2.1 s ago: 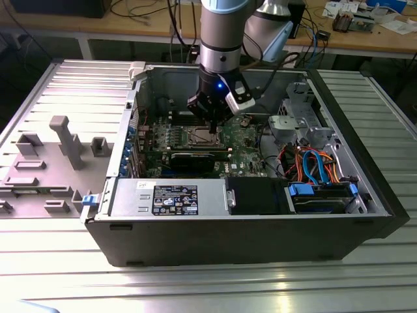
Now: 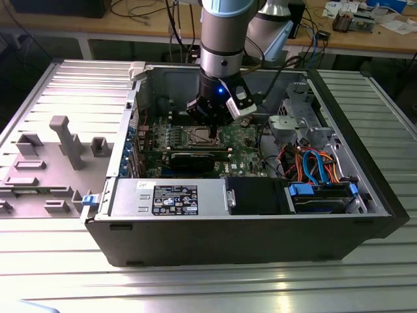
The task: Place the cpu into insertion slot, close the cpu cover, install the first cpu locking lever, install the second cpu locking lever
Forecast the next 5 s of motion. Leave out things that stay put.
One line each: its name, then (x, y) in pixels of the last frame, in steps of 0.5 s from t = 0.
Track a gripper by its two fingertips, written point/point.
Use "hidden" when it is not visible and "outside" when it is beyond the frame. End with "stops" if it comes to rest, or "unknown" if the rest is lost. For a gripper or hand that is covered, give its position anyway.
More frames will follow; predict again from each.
gripper: (212, 143)/(211, 143) (212, 143)/(211, 143) (211, 145)/(211, 145) (210, 146)/(209, 146) (205, 148)/(205, 148) (201, 149)/(201, 149) (201, 149)/(201, 149) (201, 149)/(201, 149) (201, 149)/(200, 149) stops

